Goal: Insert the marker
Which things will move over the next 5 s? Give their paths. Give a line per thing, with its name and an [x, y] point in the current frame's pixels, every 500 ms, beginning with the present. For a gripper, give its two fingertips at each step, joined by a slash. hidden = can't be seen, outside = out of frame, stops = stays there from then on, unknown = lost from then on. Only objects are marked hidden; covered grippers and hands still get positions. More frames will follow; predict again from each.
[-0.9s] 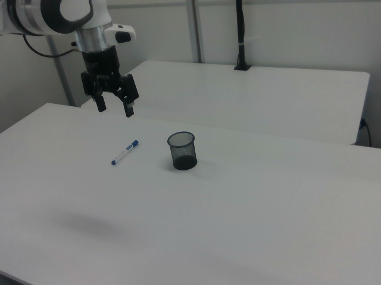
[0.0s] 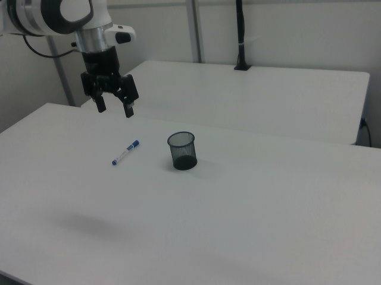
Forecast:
blue and white marker: [126, 153] [126, 153] [126, 153] [126, 153] [126, 153] [126, 153] [126, 153] [127, 151] [129, 148] [132, 145] [142, 139]
gripper: [130, 116]/[105, 111] [131, 114]/[106, 110] [130, 114]/[104, 109] [131, 116]/[106, 112] [130, 123]/[107, 117] [134, 132]/[114, 128] [140, 142]/[124, 139] [140, 147]/[129, 145] [135, 149]/[126, 148] [135, 148]/[132, 148] [147, 121]/[144, 120]

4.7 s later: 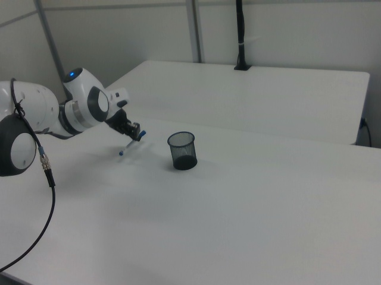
blue and white marker: [133, 143] [149, 136] [166, 128] [183, 121] [186, 120] [189, 121] [188, 127] [187, 133] [184, 146] stops
gripper: [140, 139]/[137, 139] [153, 109]/[150, 109] [170, 104]/[167, 103] [191, 115]/[188, 114] [194, 120]/[191, 119] [196, 115]/[193, 114] [197, 121]/[194, 120] [196, 112]/[189, 110] [194, 104]/[185, 100] [187, 97]/[173, 89] [171, 96]/[156, 89]

